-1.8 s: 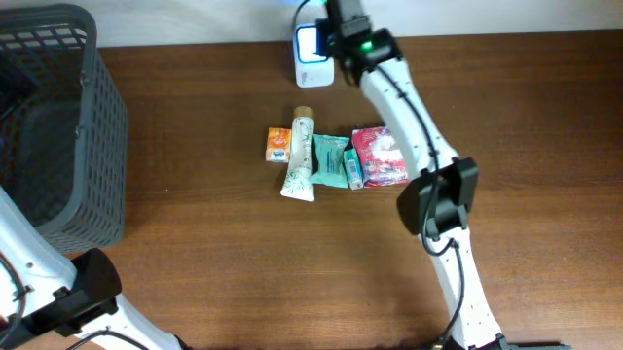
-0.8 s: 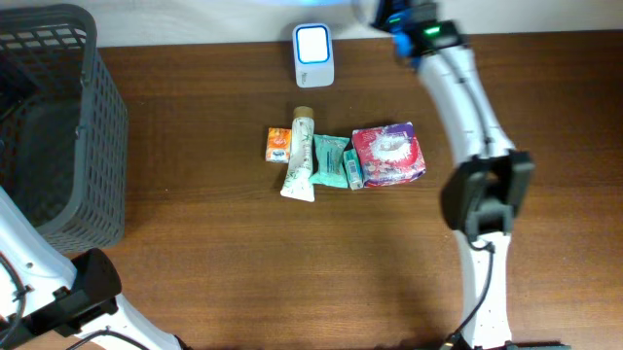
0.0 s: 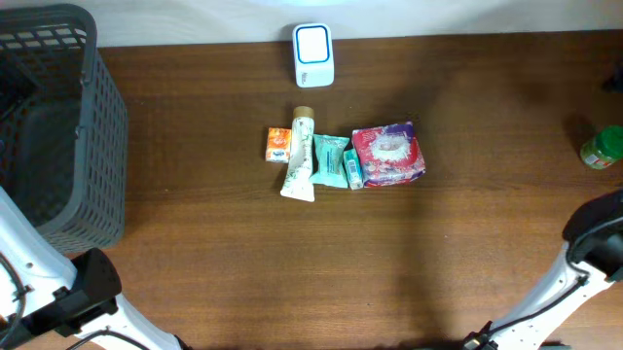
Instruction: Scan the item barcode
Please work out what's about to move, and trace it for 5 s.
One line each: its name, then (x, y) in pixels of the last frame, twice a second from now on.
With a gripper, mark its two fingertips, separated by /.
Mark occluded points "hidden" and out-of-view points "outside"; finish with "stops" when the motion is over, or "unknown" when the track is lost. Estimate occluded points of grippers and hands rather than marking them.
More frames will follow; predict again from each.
red and purple packet: (388, 155) (388, 155) (428, 138) (428, 131) (384, 138) (367, 103) (351, 68) (362, 61) (416, 98) (456, 151) (427, 148)
robot's right gripper: (603, 90)/outside (402, 124)/(442, 127) (408, 153)/(408, 153) (429, 126)/(447, 125) (397, 96)/(443, 100) (398, 149)/(400, 150) (360, 49)/(361, 49) (347, 62)/(347, 62) (354, 71)/(354, 71) (464, 133)/(474, 133) (396, 106)/(443, 108)

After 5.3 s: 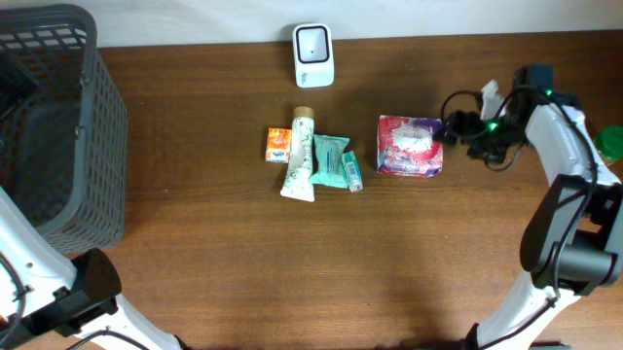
red and purple packet: (410, 146) (379, 73) (329, 38) (419, 54) (516, 98) (534, 122) stops
small teal tissue pack: (352, 170) (352, 170) (352, 170) (352, 170) (352, 170) (352, 170) (353, 171) (380, 157) (395, 148) (393, 148) (373, 143)
robot's right gripper: (438, 132)/(469, 144) (396, 117)/(397, 117) (319, 35)/(319, 35) (368, 10)/(368, 11) (554, 84)/(578, 120) (445, 83)/(468, 99) (346, 149)/(359, 148) (356, 165)/(357, 165) (367, 139)/(405, 137) (401, 134)/(416, 136) (384, 149)/(385, 149)

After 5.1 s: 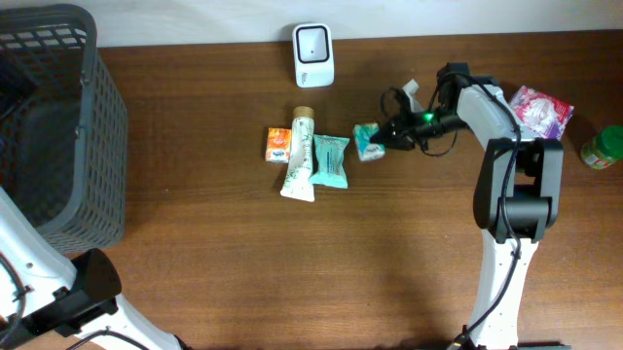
small teal tissue pack: (369, 142) (381, 148) (395, 154) (395, 154) (366, 146) (331, 108) (337, 71) (352, 80) (354, 76) (353, 73) (354, 61)
robot's right gripper: (372, 140)/(372, 141) (367, 126)/(367, 126) (409, 140)/(418, 141) (397, 147)/(408, 147) (373, 147)/(373, 147) (338, 113)/(338, 113) (326, 127)/(326, 127) (330, 25)/(330, 24) (352, 57)/(369, 64) (360, 64)/(373, 72) (354, 70)/(354, 70)

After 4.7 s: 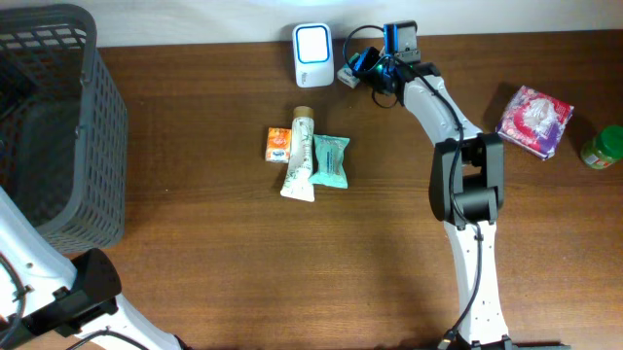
red and purple packet: (535, 121) (535, 121) (535, 121) (535, 121) (537, 121) (543, 125) (548, 126) stops
small teal tissue pack: (351, 72) (356, 54) (348, 53) (337, 29) hidden (501, 123) stops
mint green wipes pouch: (330, 161) (330, 161) (330, 161) (330, 161) (330, 161) (330, 161) (330, 161) (331, 159) (385, 147) (389, 155) (386, 155)
robot's right gripper: (351, 61)/(364, 70) (359, 55)/(359, 55) (351, 58)/(351, 58) (326, 32)/(327, 32) (479, 51)/(479, 51) (507, 114)/(524, 118) (323, 138)/(361, 134) (315, 164)/(343, 163) (378, 145)/(384, 144) (360, 153)/(385, 146) (381, 153)/(384, 152)

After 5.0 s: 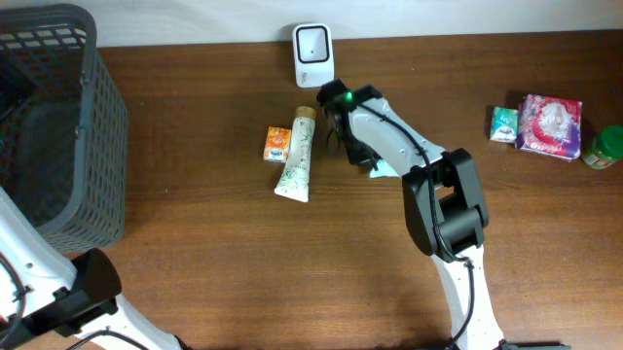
mint green wipes pouch: (386, 155) (357, 146) (355, 179) (356, 173) (358, 168) (359, 163) (418, 145) (401, 168) (392, 169) (388, 166) (391, 162)
robot's right gripper: (381, 153)/(384, 152) (350, 140)/(351, 141) (363, 172)/(378, 178) (338, 173)/(352, 177) (375, 140)/(375, 140) (344, 164)/(370, 167) (417, 143)/(417, 143) (373, 177)/(405, 165) (393, 136)/(431, 143) (395, 149)/(395, 149) (382, 152)/(413, 152)

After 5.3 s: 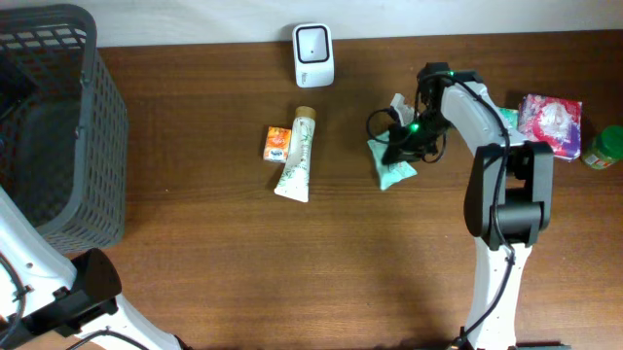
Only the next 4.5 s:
mint green wipes pouch: (391, 160) hidden (383, 155) (376, 146) (378, 145) (389, 153) (383, 146) (376, 138) (366, 136) (338, 92)
robot's right gripper: (384, 161)/(385, 161) (371, 159)/(394, 153) (393, 136)/(416, 142) (363, 158)/(378, 163) (343, 130)/(343, 130) (427, 153)/(428, 153) (409, 154)/(409, 154) (386, 129)/(410, 147) (382, 132)/(382, 133) (353, 72)/(353, 72)

